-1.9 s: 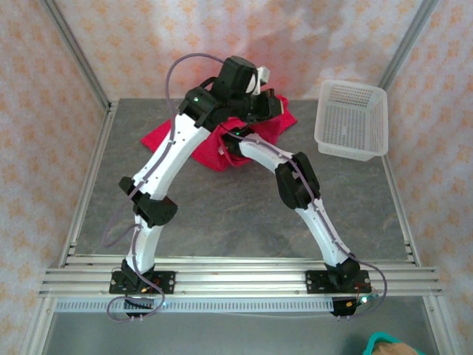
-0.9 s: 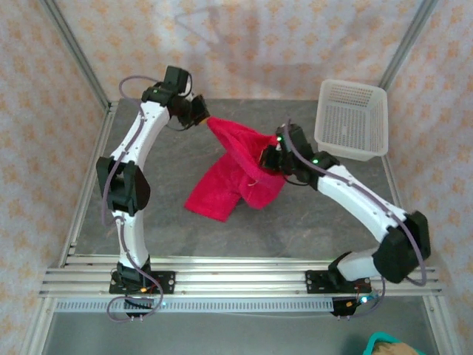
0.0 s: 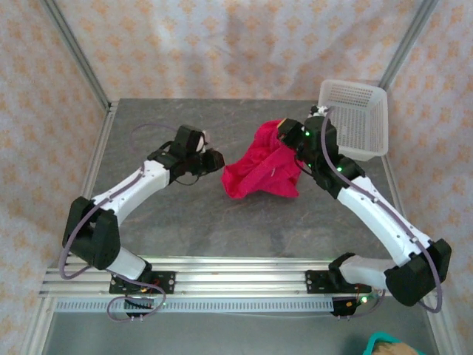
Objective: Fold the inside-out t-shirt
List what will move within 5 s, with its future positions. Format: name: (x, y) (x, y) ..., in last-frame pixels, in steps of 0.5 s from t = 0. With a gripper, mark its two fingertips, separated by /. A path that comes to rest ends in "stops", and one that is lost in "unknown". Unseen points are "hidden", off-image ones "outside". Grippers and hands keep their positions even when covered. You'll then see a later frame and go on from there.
red t-shirt: (266, 163) (265, 163) (268, 172) (275, 177) (274, 180) (274, 177) (290, 170) (291, 161) (284, 151) (272, 166) (266, 179)
robot's left gripper: (218, 165)/(223, 163) (234, 137)/(242, 136) (263, 134)/(272, 135) (238, 133)/(246, 132) (260, 152)/(272, 162) (268, 158)/(281, 176) (298, 187)/(298, 188) (277, 209)/(277, 210) (241, 149)/(241, 150) (206, 162)/(229, 171) (234, 144)/(258, 151)
robot's right gripper: (283, 122)/(284, 123) (285, 124)/(285, 125) (280, 129)/(280, 129) (299, 134)/(300, 134) (303, 134)/(303, 134) (303, 131)/(303, 131) (318, 124)/(318, 124) (333, 107)/(334, 107) (332, 102)/(332, 103) (300, 167)/(300, 168) (304, 193)/(304, 193)

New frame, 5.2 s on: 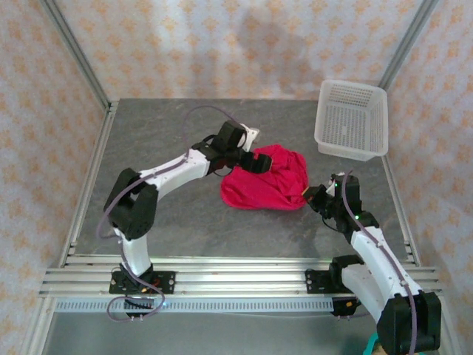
red t-shirt: (266, 179) (266, 179) (268, 170) (269, 171) (265, 169) (259, 161) (261, 171) (260, 181) (257, 179) (253, 171) (250, 163)
robot's left gripper: (251, 157)/(269, 163) (268, 169)/(270, 169) (252, 114)/(253, 114) (244, 170)/(245, 170) (245, 162)/(245, 163) (215, 150)/(216, 150) (213, 162)/(214, 162) (214, 155)/(232, 160) (230, 161)/(246, 168) (209, 109)/(210, 109) (219, 156)/(220, 156)
robot's right gripper: (304, 193)/(305, 193) (305, 193)/(305, 193) (314, 198)/(314, 198) (307, 186)/(314, 192) (267, 175)/(279, 181) (284, 134)/(285, 135) (303, 173)/(303, 173) (290, 178)/(291, 178) (291, 193)/(292, 193) (308, 170)/(309, 171) (313, 184)/(313, 184)

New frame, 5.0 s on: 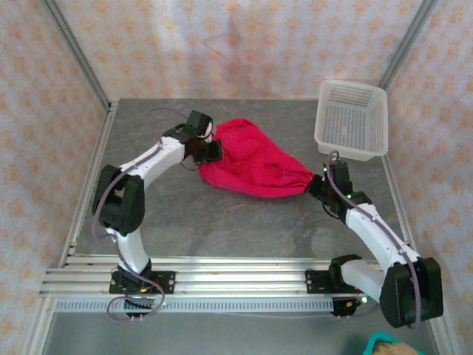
robot's left gripper: (219, 156)/(220, 155) (240, 157)/(254, 167) (249, 176)/(256, 190) (255, 170)/(259, 178) (254, 181)/(256, 183) (257, 142)/(257, 142) (261, 142)/(262, 143) (260, 140)/(261, 140) (258, 138)/(258, 139) (254, 138)/(254, 138) (233, 123)/(234, 123)
robot's right gripper: (313, 184)/(313, 184) (312, 175)/(312, 175) (313, 176)/(313, 176) (312, 176)/(313, 176) (312, 176)/(313, 177) (318, 177)/(318, 177) (307, 162)/(314, 166) (263, 172)/(273, 178) (269, 152)/(279, 159) (275, 158)/(275, 158) (313, 109)/(313, 110)

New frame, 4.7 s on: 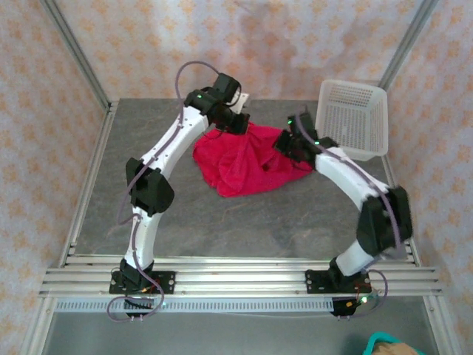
red t-shirt: (248, 158) (248, 158) (248, 158) (251, 142) (259, 146) (263, 153) (263, 153) (263, 153) (269, 151) (274, 149) (245, 138)
robot's left gripper: (243, 130)/(244, 130) (233, 130)/(233, 130) (233, 136)/(234, 136) (225, 126)/(225, 126) (213, 82)/(213, 82) (218, 173)/(225, 173) (232, 167)/(242, 167) (234, 167)/(240, 166) (236, 169)/(239, 168) (228, 150)/(229, 150) (160, 92)/(160, 92)
robot's right gripper: (280, 145)/(280, 145) (309, 113)/(309, 113) (257, 159)/(270, 167) (262, 141)/(263, 141) (312, 104)/(312, 104) (313, 148)/(313, 148) (312, 147)/(313, 148) (312, 146)/(312, 146) (311, 145)/(311, 145) (320, 136)/(321, 136) (333, 110)/(334, 110)

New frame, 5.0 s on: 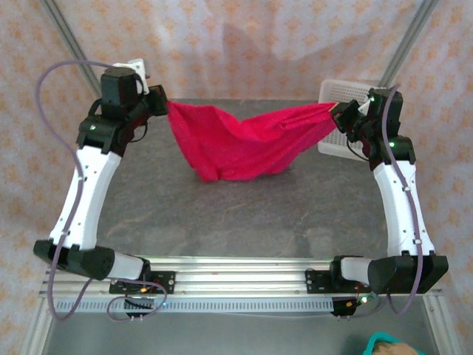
red t-shirt: (245, 138) (252, 134) (245, 121) (250, 143) (253, 160) stops
robot's left gripper: (160, 92)/(161, 92) (134, 92)/(135, 92) (141, 55)/(142, 55) (170, 165)/(173, 164) (179, 157)/(194, 155) (230, 173)/(241, 173) (234, 175)/(246, 178) (246, 171)/(255, 182) (206, 138)/(232, 148) (250, 149)/(259, 159) (279, 181)/(283, 196)
robot's right gripper: (333, 110)/(334, 110) (342, 91)/(342, 92) (333, 67)/(333, 68) (303, 185)/(306, 188) (305, 182)/(315, 190) (285, 184)/(298, 191) (297, 188)/(305, 192) (303, 187)/(306, 188) (298, 193)/(307, 197) (305, 192)/(306, 192) (311, 183)/(312, 184)

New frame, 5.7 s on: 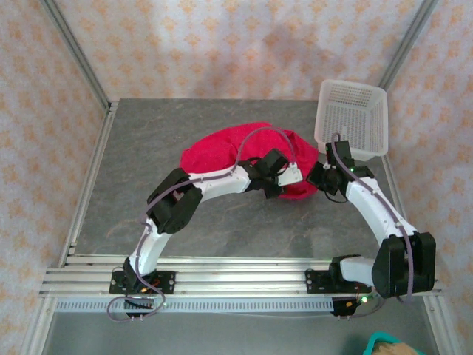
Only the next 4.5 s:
red t-shirt: (254, 159) (255, 158) (256, 171) (258, 179) (257, 179) (257, 178) (256, 175) stops
robot's left gripper: (281, 182)/(284, 189) (285, 163)/(285, 163) (288, 181)/(288, 181) (284, 191)/(284, 191) (277, 176)/(278, 176) (272, 174)/(273, 174) (293, 178)/(293, 178) (293, 169)/(293, 168) stops
robot's right gripper: (312, 179)/(313, 179) (317, 173)/(317, 173) (321, 165)/(321, 166) (316, 175)/(316, 176) (286, 200)/(295, 206) (291, 196)/(292, 197) (321, 180)/(322, 180) (317, 178)/(323, 182) (298, 182)/(305, 189) (300, 174)/(301, 174)

